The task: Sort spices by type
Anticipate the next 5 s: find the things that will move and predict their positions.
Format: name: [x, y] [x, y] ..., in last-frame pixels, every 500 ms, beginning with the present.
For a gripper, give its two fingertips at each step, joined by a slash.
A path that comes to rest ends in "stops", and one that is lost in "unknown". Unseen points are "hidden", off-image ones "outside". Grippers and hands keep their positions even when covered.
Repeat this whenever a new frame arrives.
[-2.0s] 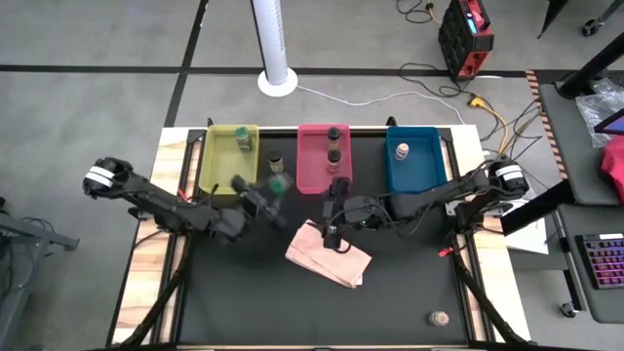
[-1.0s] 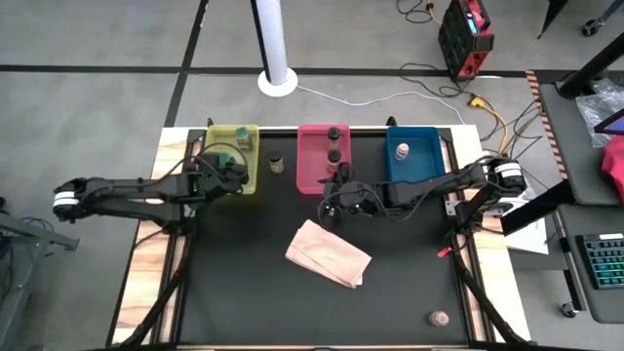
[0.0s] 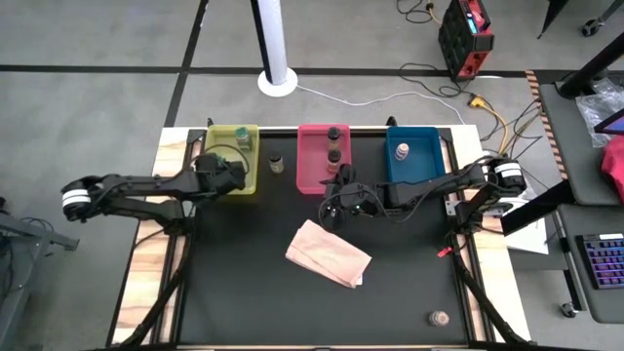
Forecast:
left gripper: [214, 166]/[229, 168] [211, 165]/[232, 168] [208, 164]/[236, 168] [207, 162]/[238, 166] [211, 175]/[240, 179] [234, 202]/[250, 219] [232, 200]/[248, 217] [230, 199]/[246, 215] stops
right gripper: [318, 207]/[320, 181] [318, 207]/[320, 182] [319, 208]/[321, 182] [319, 208]/[321, 182] [317, 208]/[318, 182] [294, 184]/[295, 162] [285, 179]/[285, 156] [275, 173]/[274, 150] [272, 172]/[270, 151] [273, 171]/[272, 153] [275, 169]/[274, 155]

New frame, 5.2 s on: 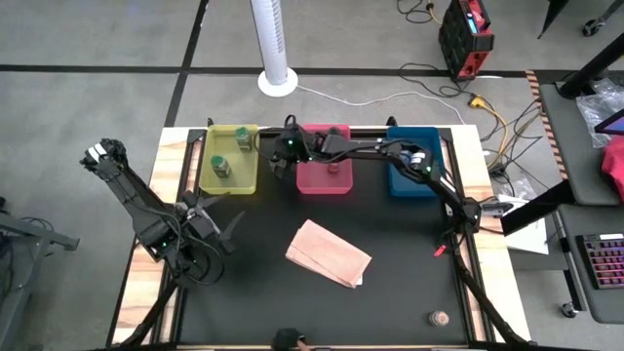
black-capped spice jar: [276, 162] [276, 162] [274, 155] [289, 152] [316, 154] [314, 158] [313, 159] [313, 159] [313, 159] [313, 159] hidden
right gripper: [275, 169]/[274, 155] [275, 168]/[274, 155] [273, 161]/[273, 148] [288, 158]/[288, 145] [315, 161]/[314, 147] [313, 164]/[313, 151] [313, 165]/[313, 152] [312, 168]/[312, 149] [310, 169]/[310, 147] [309, 168]/[309, 145] [310, 173]/[311, 150]

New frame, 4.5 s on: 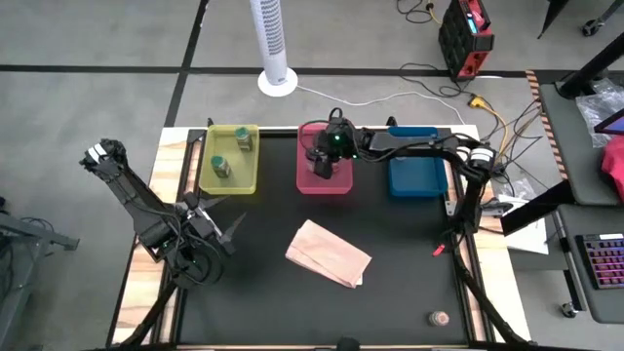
right gripper: [309, 168]/[309, 145] [310, 173]/[311, 150] [310, 172]/[312, 149] [310, 169]/[313, 146] [312, 170]/[314, 147] [310, 168]/[313, 146] [309, 166]/[312, 144] [337, 183]/[348, 156] [384, 268]/[390, 242] [411, 317]/[410, 293] [419, 322]/[419, 298]

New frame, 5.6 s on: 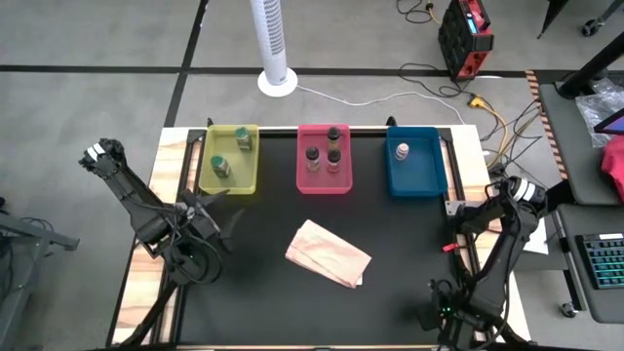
pale pink spice jar: hidden hidden hidden hidden hidden hidden hidden hidden [391, 164] [404, 160] [406, 168]
right gripper: [430, 329]/[431, 304] [433, 329]/[431, 306] [437, 329]/[432, 307] [440, 328]/[433, 309] [442, 326]/[435, 311] [421, 312]/[414, 297] [377, 281]/[370, 267] [367, 224]/[361, 211] [395, 170]/[386, 159] [409, 164]/[397, 156] [412, 171]/[399, 164]

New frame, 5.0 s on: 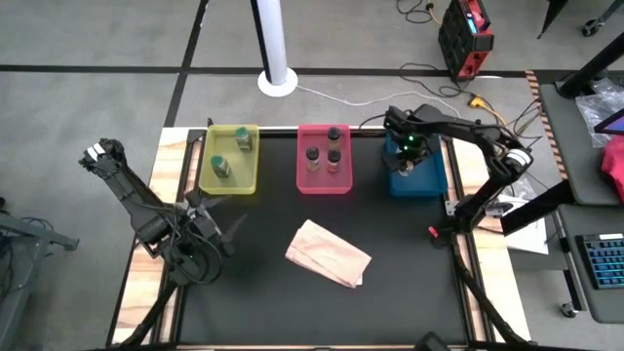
left gripper: [230, 195]/[247, 214] [230, 195]/[247, 214] [230, 195]/[247, 214] [237, 201]/[250, 222] [243, 204]/[251, 227] [246, 202]/[248, 227] [249, 201]/[246, 226] [238, 197]/[238, 222] [241, 197]/[241, 221] stops
right gripper: [411, 171]/[399, 164] [412, 175]/[397, 165] [415, 172]/[394, 162] [387, 167]/[378, 150] [367, 181]/[365, 158] [361, 196]/[357, 172] [355, 212]/[349, 186] [371, 214]/[365, 192] [392, 215]/[387, 193] [409, 225]/[403, 202] [414, 234]/[409, 210]

